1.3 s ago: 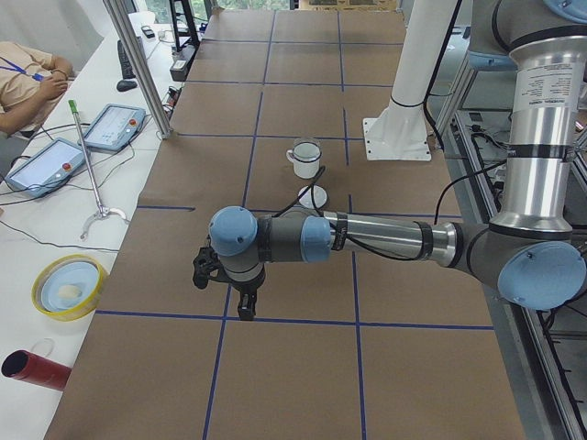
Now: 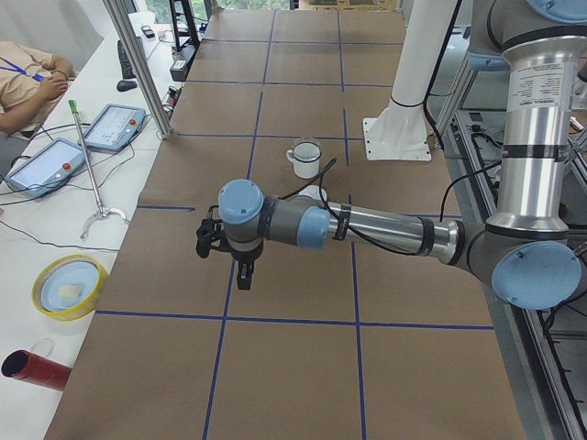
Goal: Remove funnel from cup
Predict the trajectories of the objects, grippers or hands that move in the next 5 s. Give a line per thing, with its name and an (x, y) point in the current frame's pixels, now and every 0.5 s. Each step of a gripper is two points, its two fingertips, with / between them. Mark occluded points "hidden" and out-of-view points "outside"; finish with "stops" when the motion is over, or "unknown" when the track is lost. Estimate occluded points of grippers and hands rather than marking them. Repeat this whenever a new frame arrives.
clear glass funnel: (306, 149) (306, 149) (306, 149) (306, 149) (306, 149) (306, 149) (307, 148) (295, 140) (275, 128) (255, 116) (237, 136)
robot's left gripper: (247, 281)/(252, 249) (255, 196)/(250, 172) (281, 151)/(270, 134) (299, 140)/(288, 126) (303, 145)/(294, 133) (302, 145)/(297, 138) (301, 142)/(300, 142) (304, 135)/(303, 135) (287, 113)/(286, 113) (250, 103)/(249, 102) (216, 126)/(216, 125)

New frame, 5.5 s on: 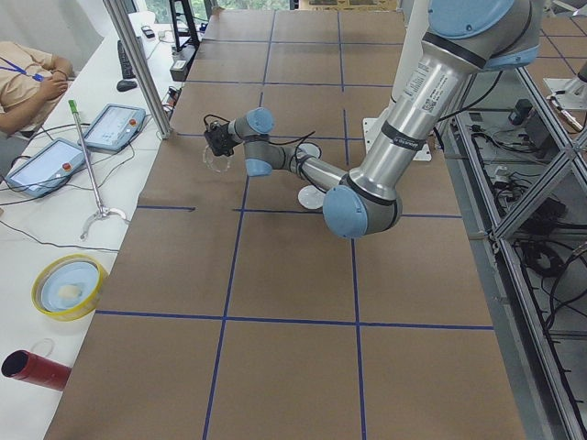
clear glass funnel: (217, 159) (224, 164) (230, 170) stops
robot's left gripper: (212, 146)/(212, 145) (220, 155)/(220, 154) (224, 159)/(224, 158) (229, 165)/(221, 149) (239, 160)/(230, 139) (267, 179)/(257, 157) (287, 199)/(275, 179) (296, 191)/(285, 174) (299, 190)/(289, 174) (308, 191)/(297, 177) (321, 198)/(310, 184)

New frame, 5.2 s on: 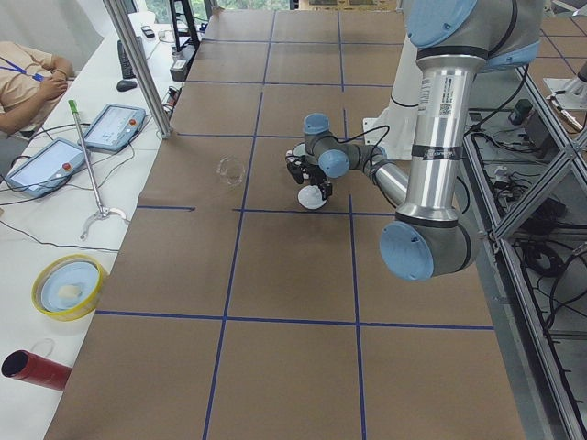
white round lid: (312, 197) (312, 197) (312, 197) (311, 196) (307, 179) (302, 162) (300, 152) (302, 151) (303, 150) stops
robot's left gripper: (325, 200)/(314, 186) (324, 201)/(314, 187) (320, 199)/(311, 187) (316, 197)/(311, 190) (314, 192)/(310, 186) (308, 168)/(303, 162) (303, 147)/(298, 141) (304, 146)/(299, 141) (307, 147)/(302, 142) stops

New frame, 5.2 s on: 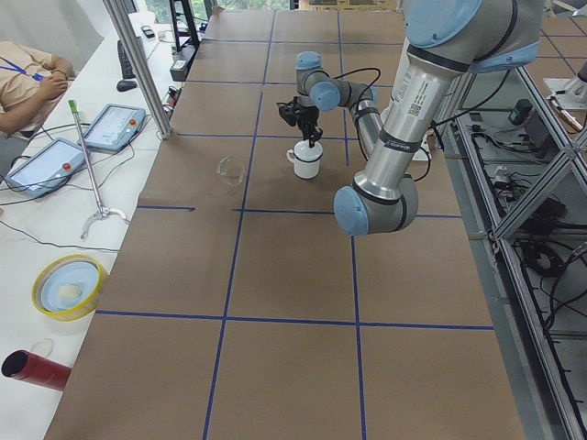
robot's left gripper: (312, 148)/(307, 143) (315, 149)/(304, 139) (310, 146)/(299, 133) (276, 153)/(269, 136) (242, 199)/(245, 176) (220, 284)/(232, 254) (218, 316)/(230, 282) (214, 307)/(227, 274) (211, 299)/(225, 267) (211, 295)/(225, 263) (210, 294)/(224, 262)

